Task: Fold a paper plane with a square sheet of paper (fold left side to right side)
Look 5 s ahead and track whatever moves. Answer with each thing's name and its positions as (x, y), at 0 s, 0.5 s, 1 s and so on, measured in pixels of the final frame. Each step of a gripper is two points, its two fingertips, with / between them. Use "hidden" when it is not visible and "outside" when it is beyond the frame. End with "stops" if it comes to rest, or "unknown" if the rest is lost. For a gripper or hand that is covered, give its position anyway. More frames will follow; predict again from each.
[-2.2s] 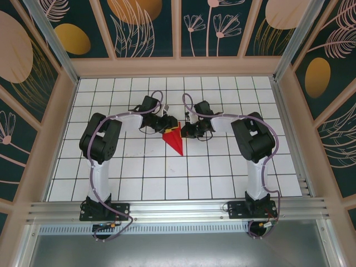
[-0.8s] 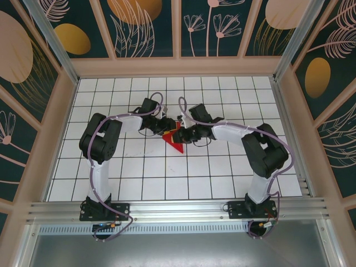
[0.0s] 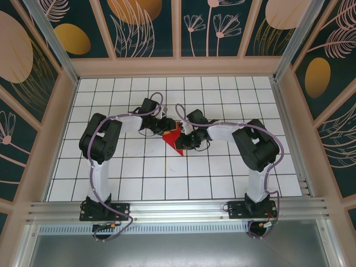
robot's left gripper: (172, 131)/(176, 129) (172, 131)/(176, 129) (172, 131)/(176, 129) (172, 131)/(176, 129) (172, 131)/(177, 129) (172, 131)/(177, 129) (172, 131)/(177, 129) (172, 131)/(177, 128) (167, 121)/(172, 118) (157, 114)/(163, 111) (172, 134)/(178, 131)
robot's right gripper: (176, 148)/(178, 148) (177, 149)/(179, 149) (178, 151)/(179, 151) (180, 153)/(181, 153) (182, 156)/(183, 156) (182, 154)/(184, 154) (179, 149)/(180, 149) stops

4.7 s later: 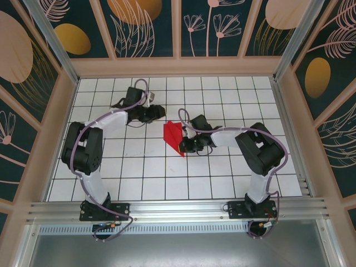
red folded paper: (175, 136) (175, 136) (175, 136) (175, 136) (175, 135) (175, 135) (175, 135) (176, 136) (177, 134) (179, 117) (180, 101)
robot's left gripper: (160, 117)/(165, 114) (176, 136)/(181, 134) (178, 139)/(183, 137) (177, 138)/(182, 136) (171, 126)/(176, 123) (167, 117)/(172, 113) (154, 111)/(160, 108) (168, 132)/(173, 129) (175, 128)/(177, 127) (177, 105)/(178, 105) (178, 89)/(178, 89)
robot's right gripper: (180, 151)/(181, 151) (180, 151)/(181, 151) (180, 151)/(181, 151) (180, 151)/(181, 151) (180, 151)/(181, 151) (180, 151)/(180, 151) (180, 131)/(185, 131) (195, 120)/(206, 121) (206, 117)/(219, 120) (206, 119)/(213, 121) (191, 114)/(194, 114)

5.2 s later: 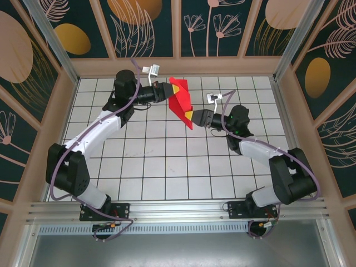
red folded paper: (181, 101) (180, 103) (181, 103) (187, 107) (190, 121) (188, 130) (187, 131) (187, 132) (187, 133) (188, 136) (188, 139)
robot's left gripper: (178, 89)/(178, 89) (178, 93)/(178, 92) (177, 94)/(178, 93) (148, 90)/(161, 89) (121, 94)/(137, 89) (127, 96)/(143, 91) (142, 102)/(155, 95) (173, 123)/(181, 117) (180, 125)/(182, 123) (182, 129)/(182, 129) (183, 129)/(183, 129)
robot's right gripper: (186, 113)/(188, 113) (186, 112)/(187, 111) (186, 112)/(186, 112) (192, 108)/(193, 108) (195, 130)/(196, 130) (187, 139)/(190, 136) (178, 138)/(192, 131) (207, 123)/(220, 127) (205, 123)/(215, 127) (200, 125)/(208, 126) (195, 126)/(200, 127)

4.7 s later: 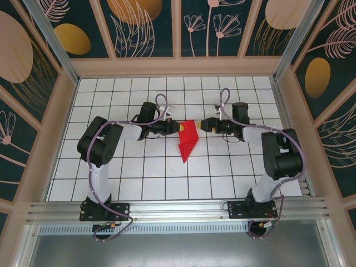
robot's left gripper: (183, 129)/(183, 129) (183, 129)/(183, 129) (182, 130)/(184, 130) (169, 118)/(176, 118) (176, 142)/(185, 146) (177, 142)/(189, 149) (176, 142)/(187, 150) (176, 145)/(183, 149) (179, 147)/(182, 149) (182, 146)/(184, 147) (183, 141)/(184, 141)
robot's right gripper: (198, 125)/(204, 125) (193, 129)/(197, 130) (195, 132)/(195, 132) (193, 132)/(193, 132) (190, 131)/(190, 131) (190, 132)/(190, 132) (190, 133)/(190, 133) (190, 133)/(190, 133) (189, 132)/(191, 134) (205, 123)/(210, 126) (200, 137)/(207, 141)

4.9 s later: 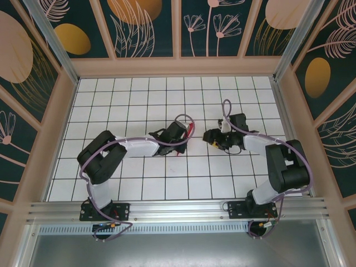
robot's left gripper: (182, 142)/(184, 142) (183, 139)/(184, 139) (185, 140)/(186, 140) (184, 139)/(185, 139) (184, 138)/(185, 138) (184, 138)/(185, 138) (184, 138)/(187, 137) (180, 135)/(184, 134) (177, 126)/(181, 124) (180, 127)/(183, 125) (182, 127)/(183, 126)
robot's right gripper: (203, 139)/(210, 142) (191, 133)/(198, 136) (190, 129)/(197, 133) (190, 130)/(195, 134) (187, 128)/(193, 132) stops

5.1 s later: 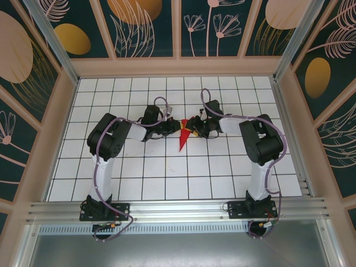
robot's left gripper: (182, 127)/(182, 127) (182, 127)/(182, 127) (182, 127)/(182, 127) (182, 127)/(182, 127) (182, 127)/(183, 127) (176, 129)/(179, 128) (179, 133)/(182, 133) (186, 136)/(190, 135) (185, 141)/(188, 140) stops
robot's right gripper: (186, 128)/(191, 132) (190, 127)/(196, 130) (186, 118)/(190, 120) (185, 121)/(189, 124) (186, 124)/(190, 126) (186, 124)/(190, 126) (186, 124)/(190, 126) (186, 124)/(190, 126) (186, 124)/(190, 126) (189, 124)/(191, 124) (188, 128)/(189, 128)

